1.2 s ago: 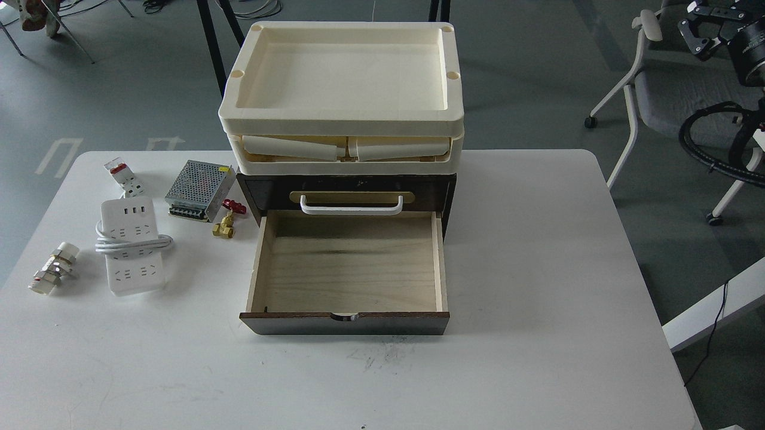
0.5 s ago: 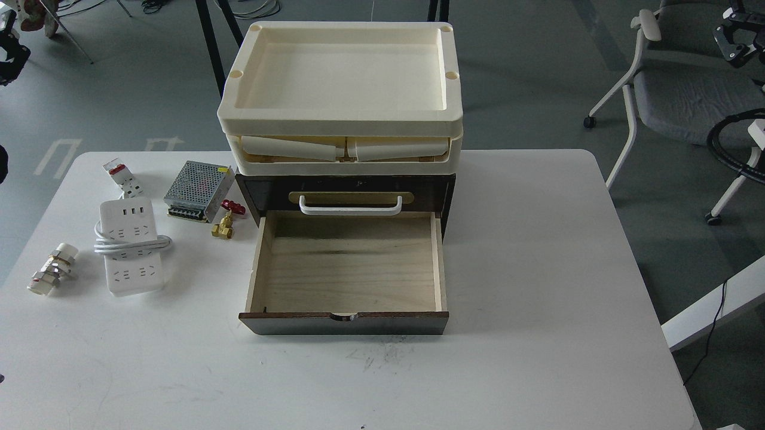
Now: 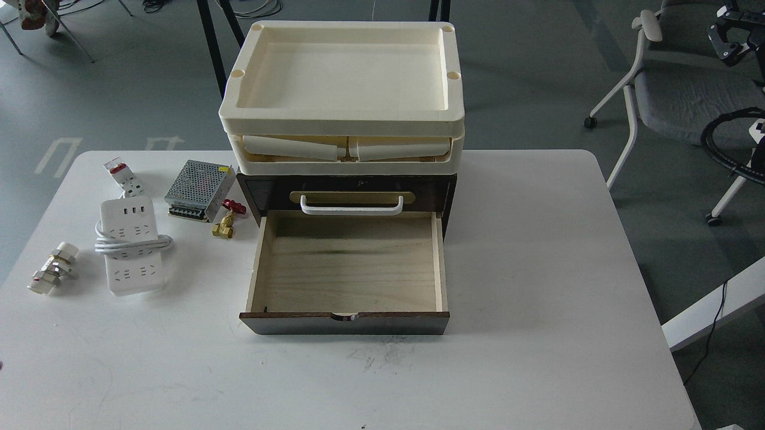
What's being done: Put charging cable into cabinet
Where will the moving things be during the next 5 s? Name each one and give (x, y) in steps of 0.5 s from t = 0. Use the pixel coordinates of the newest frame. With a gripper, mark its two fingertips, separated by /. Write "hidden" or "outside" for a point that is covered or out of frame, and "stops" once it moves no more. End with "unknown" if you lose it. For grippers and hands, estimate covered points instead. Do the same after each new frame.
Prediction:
white power strip with coiled cable: (132, 245) (132, 245) (132, 245) (132, 245) (132, 245) (132, 245) (132, 245) (132, 245) (132, 245) (132, 250) (107, 233)
robot's left gripper: outside outside (138, 193)/(93, 159) (143, 242)/(104, 211) (173, 234)/(136, 209) (159, 240)/(123, 215) (156, 250)/(122, 225) (143, 250)/(114, 229) (142, 247)/(123, 232) (138, 242)/(138, 241) (148, 222)/(148, 222)
robot's right gripper: outside outside outside/(720, 22) outside/(719, 35) outside/(717, 45) outside/(717, 50) outside/(717, 56) outside/(719, 55) outside/(718, 59) outside/(718, 63) outside/(718, 66)

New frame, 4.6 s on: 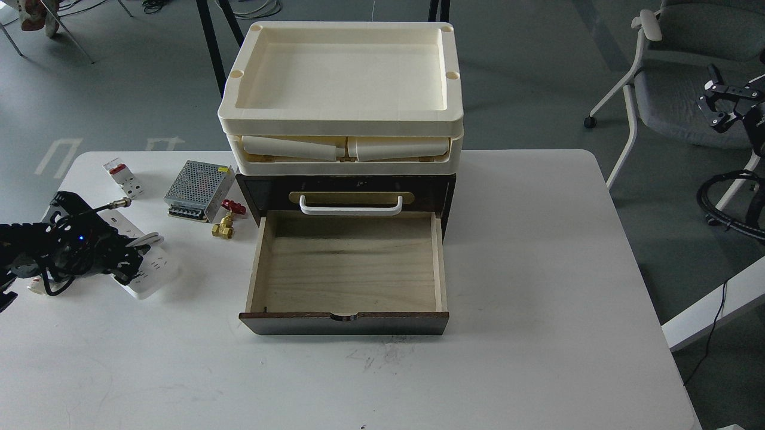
white power strip with coiled cable: (132, 252) (97, 225) (80, 213) (138, 223) (238, 220) (291, 219) (313, 239) (311, 252) (320, 263) (339, 262) (343, 259)
robot's left gripper: (139, 241)/(139, 241) (133, 206)/(133, 206) (49, 180)/(49, 180) (117, 204)/(117, 204) (225, 184)/(225, 184) (286, 202)/(286, 202) (308, 225)/(308, 225) (303, 227)/(303, 227) (311, 239)/(311, 239) (342, 249)/(340, 251) (344, 231)/(329, 248)
robot's right gripper: outside/(718, 63) outside/(718, 66) outside/(722, 65) outside/(727, 65) outside/(739, 75) outside/(741, 79) outside/(741, 81) outside/(741, 86) outside/(740, 87) outside/(741, 95) outside/(741, 97)

